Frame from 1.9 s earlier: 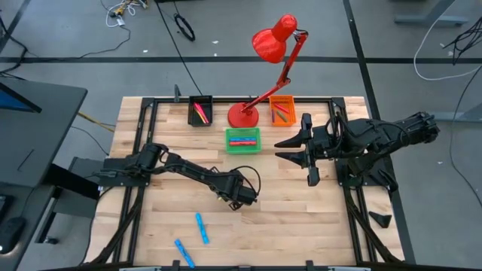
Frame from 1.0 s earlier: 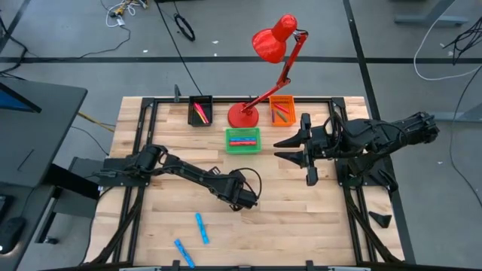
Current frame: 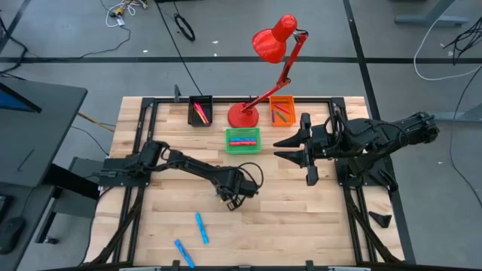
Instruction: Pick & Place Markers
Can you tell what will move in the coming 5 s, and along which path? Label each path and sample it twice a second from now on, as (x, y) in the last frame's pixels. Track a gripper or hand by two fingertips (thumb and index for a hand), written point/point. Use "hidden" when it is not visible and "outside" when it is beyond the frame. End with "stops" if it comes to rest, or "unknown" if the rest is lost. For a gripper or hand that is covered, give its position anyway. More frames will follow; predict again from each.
short blue crayon: hidden hidden hidden (228, 145) (218, 125) (234, 126) (245, 127) (252, 130) (258, 132) (267, 123) (283, 120)
robot's left gripper: (221, 192)/(223, 196) (219, 186)/(219, 188) (224, 172)/(225, 174) (229, 146)/(229, 148) (220, 125)/(220, 128) (233, 124)/(233, 127) (255, 128)/(255, 130) (260, 131)/(260, 133) (259, 132)/(260, 135) (248, 121)/(250, 133) (220, 115)/(223, 125)
robot's right gripper: (274, 153)/(273, 146) (274, 153)/(273, 146) (274, 144)/(274, 137) (274, 136)/(276, 127) (267, 138)/(270, 124) (267, 138)/(269, 124) (257, 143)/(259, 128) (253, 148)/(254, 134) (253, 141)/(253, 140) (261, 131)/(262, 130) (278, 125)/(279, 125)

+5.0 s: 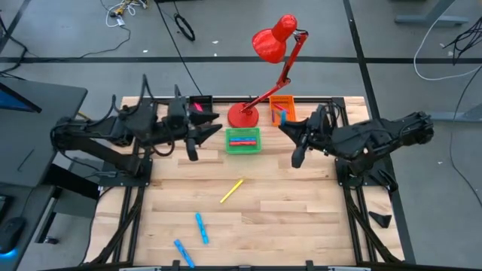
short blue crayon: (283, 120) (282, 131) (286, 128) (290, 125) (291, 122) hidden hidden hidden hidden hidden hidden
robot's left gripper: (220, 115)/(223, 125) (212, 117)/(215, 126) (212, 118)/(215, 127) (212, 118)/(215, 127) (212, 117)/(215, 127) (214, 121)/(216, 131) stops
robot's right gripper: (278, 125)/(279, 125) (279, 136)/(280, 136) (279, 142)/(280, 141) (287, 133)/(288, 133) (290, 134)/(291, 134) (283, 121)/(284, 121) (281, 116)/(282, 116) (279, 115)/(285, 114) (272, 117)/(280, 115) (262, 126)/(270, 122) (249, 167)/(251, 157)

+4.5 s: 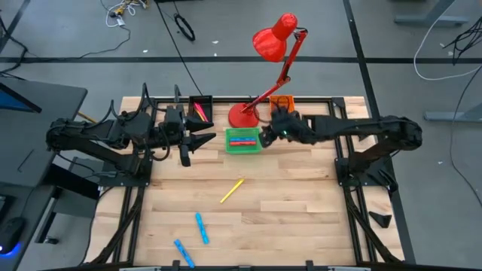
robot's right gripper: (262, 126)/(270, 122) (249, 167)/(251, 157) (258, 182)/(258, 171) (289, 150)/(291, 141) (304, 137)/(307, 130) (308, 139)/(311, 132) (305, 142)/(308, 136) (303, 141)/(306, 134) (302, 141)/(305, 134) (295, 160)/(295, 152) (294, 161)/(295, 153)

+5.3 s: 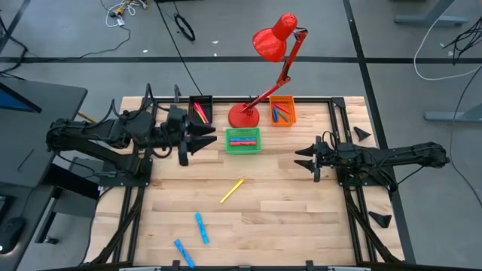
robot's left gripper: (216, 130)/(217, 138) (212, 147)/(214, 159) (215, 152)/(221, 163) (218, 157)/(230, 165) (212, 173)/(225, 181) (223, 185)/(234, 192) (224, 187)/(235, 195) (225, 189)/(235, 197) (226, 191)/(232, 196) (228, 192)/(229, 193) (227, 185)/(228, 185)

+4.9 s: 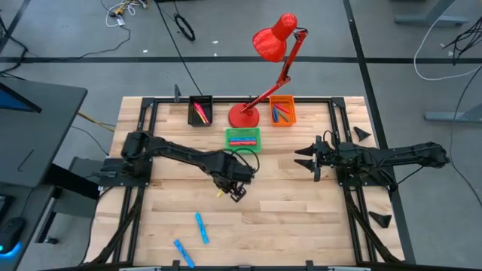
thin yellow marker: (228, 184) (224, 178) (220, 163) (215, 139) (207, 124) (199, 110) (193, 99) (195, 104) (197, 112) (199, 114) (202, 115)
human hand: outside outside outside outside outside outside (165, 241)/(170, 234) (173, 238)/(178, 233) (176, 244)/(179, 239) (174, 253)/(175, 247) (172, 262)/(172, 256)
robot's left gripper: (226, 186)/(227, 187) (229, 176)/(230, 177) (220, 168)/(221, 169) (213, 139)/(214, 139) (205, 112)/(206, 112) (193, 98)/(194, 98) (192, 101)/(193, 101) (195, 108)/(196, 108) (195, 115)/(197, 115) (197, 112)/(204, 111) (197, 104)/(207, 103)

